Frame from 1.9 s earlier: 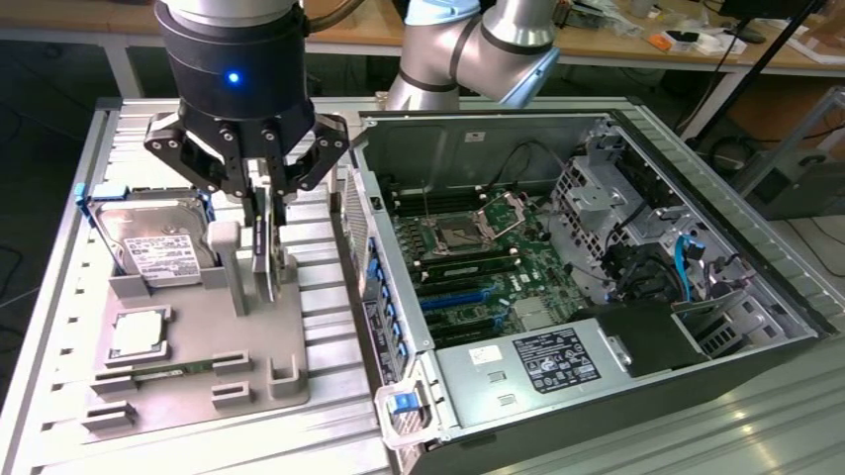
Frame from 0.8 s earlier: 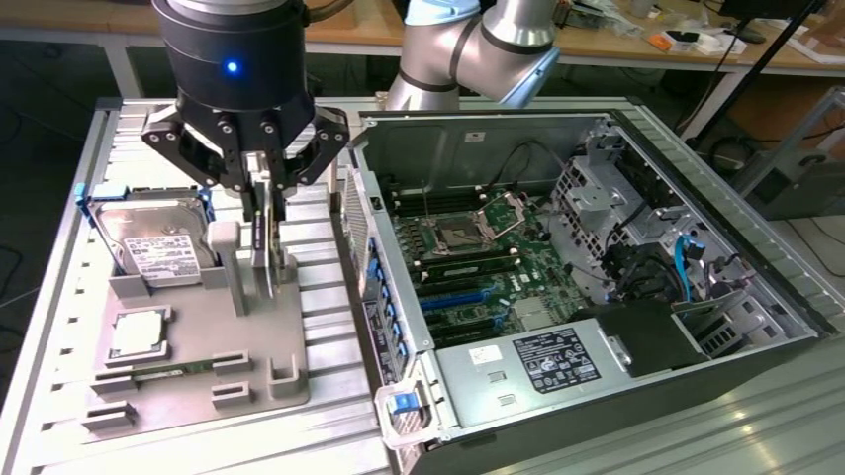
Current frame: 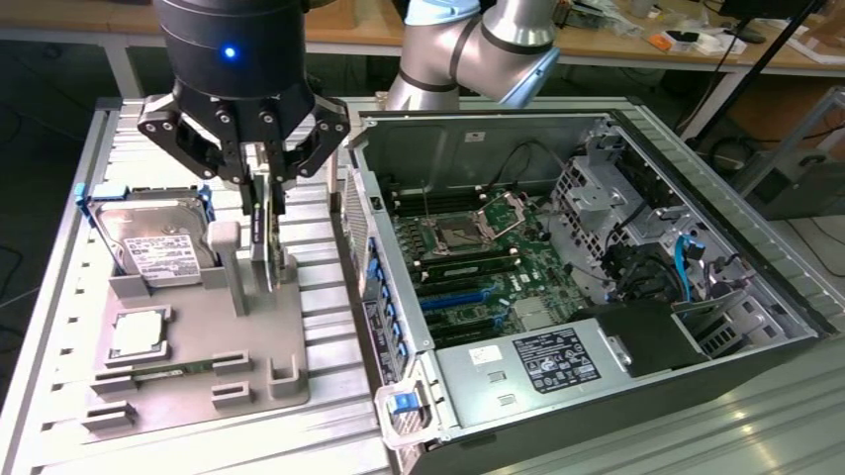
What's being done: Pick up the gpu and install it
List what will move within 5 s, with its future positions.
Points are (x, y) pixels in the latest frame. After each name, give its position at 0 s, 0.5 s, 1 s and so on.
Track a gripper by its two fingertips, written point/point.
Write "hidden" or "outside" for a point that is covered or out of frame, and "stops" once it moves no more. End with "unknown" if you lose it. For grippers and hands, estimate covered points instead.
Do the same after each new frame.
graphics card: (265, 226) (265, 220) (264, 213) (262, 205) (261, 199) (260, 193) (259, 186) (259, 185) (261, 184) (266, 184) (274, 183)
gripper: (276, 205)/(254, 205) (276, 200)/(253, 201) (275, 194)/(252, 195) (274, 184)/(251, 185) (273, 177)/(250, 178) (273, 173)/(249, 174) (272, 166)/(248, 166) (272, 164)/(248, 165) (272, 164)/(248, 165) (276, 164)/(251, 164) (283, 164)/(259, 164)

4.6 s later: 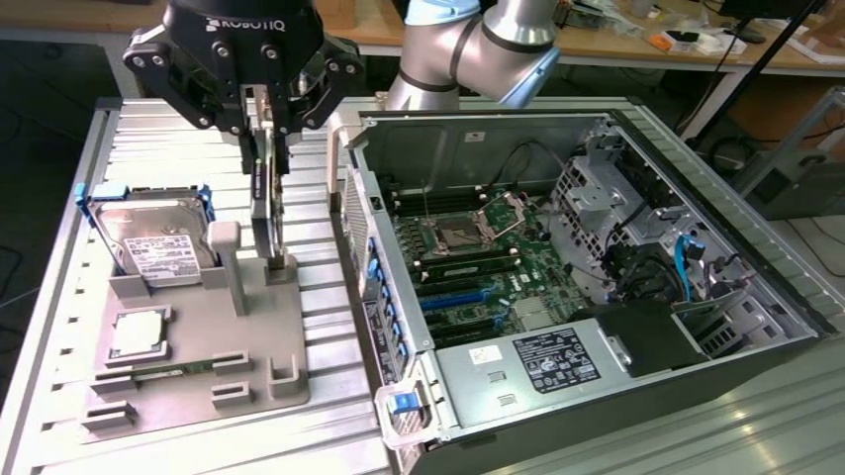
graphics card: (267, 183) (276, 183) (285, 183) (294, 182) (303, 181) (312, 181) (321, 180) (330, 180) (337, 179) (343, 178) (353, 178)
gripper: (277, 164)/(252, 164) (285, 164)/(261, 164) (296, 163)/(273, 163) (305, 163)/(281, 163) (313, 162)/(290, 162) (322, 162)/(299, 162) (331, 161)/(308, 161) (338, 161)/(315, 161) (344, 160)/(322, 161) (351, 160)/(329, 160) (357, 160)/(335, 160)

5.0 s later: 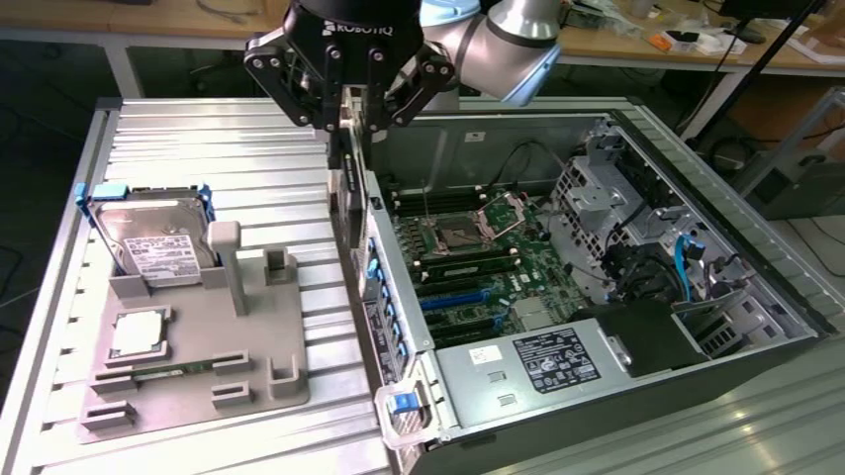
graphics card: (353, 178) (358, 178) (364, 177) (371, 177) (378, 176) (385, 176) (392, 176) (399, 175) (405, 174) (412, 174) (418, 174)
gripper: (357, 160)/(335, 160) (365, 159)/(343, 160) (371, 159)/(349, 159) (377, 159)/(356, 159) (384, 158)/(362, 159) (390, 158)/(369, 158) (397, 158)/(376, 158) (404, 157)/(383, 158) (410, 157)/(389, 157) (416, 157)/(396, 157) (424, 156)/(403, 156)

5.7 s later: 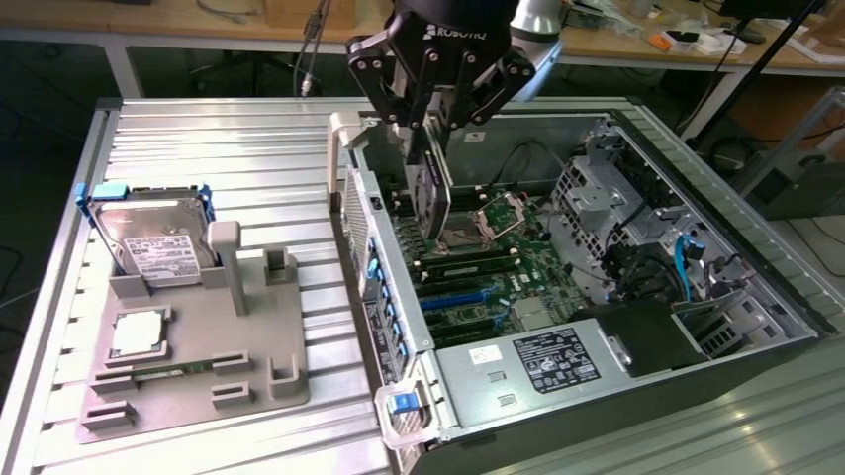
graphics card: (426, 174) (429, 174) (430, 174) (430, 174) (433, 173) (438, 173) (443, 173) (449, 173) (455, 173) (462, 172) (469, 172)
gripper: (432, 156)/(412, 156) (435, 156)/(415, 156) (436, 156)/(416, 156) (436, 156)/(416, 156) (438, 156)/(418, 156) (443, 155)/(423, 155) (448, 155)/(428, 155) (452, 155)/(433, 155) (458, 154)/(439, 155) (464, 154)/(445, 154) (470, 154)/(451, 154)

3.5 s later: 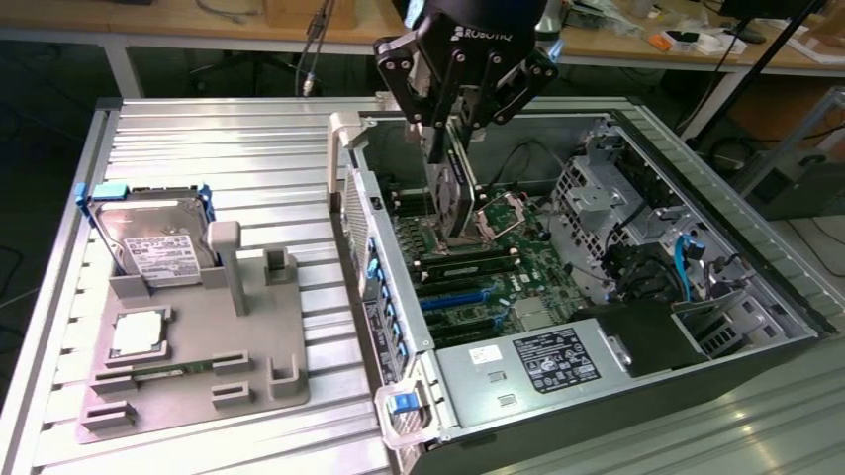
graphics card: (449, 173) (455, 173) (462, 172) (469, 172) (475, 172) (482, 171) (489, 171) (495, 170) (502, 169) (508, 169) (515, 168)
gripper: (452, 155)/(433, 155) (458, 154)/(439, 155) (464, 154)/(445, 154) (470, 154)/(451, 154) (478, 154)/(459, 154) (485, 153)/(467, 153) (492, 153)/(474, 153) (499, 152)/(481, 153) (506, 152)/(488, 152) (513, 152)/(495, 152) (520, 151)/(503, 151)

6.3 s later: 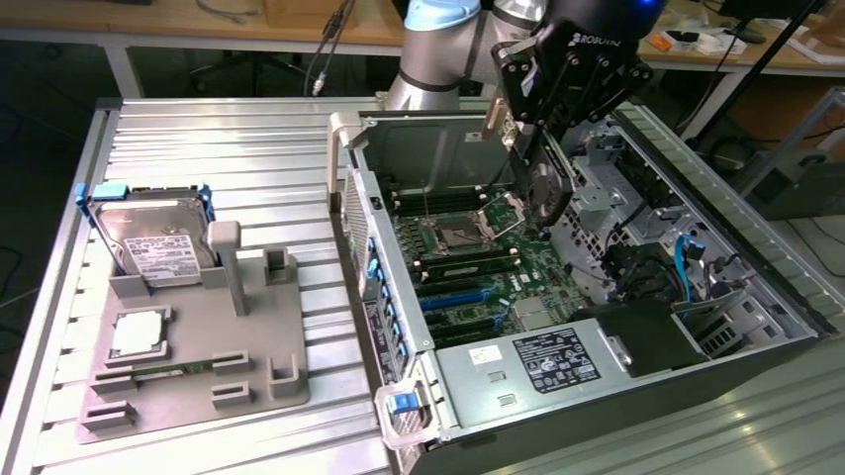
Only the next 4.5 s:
graphics card: (536, 166) (541, 166) (547, 165) (552, 165) (559, 164) (566, 164) (574, 163) (581, 162) (588, 162) (591, 161)
gripper: (541, 150)/(524, 150) (548, 150)/(532, 150) (555, 150)/(539, 150) (558, 149)/(542, 150) (561, 149)/(545, 149) (567, 149)/(551, 149) (577, 148)/(561, 149) (586, 148)/(570, 148) (593, 148)/(578, 148) (597, 147)/(581, 147)

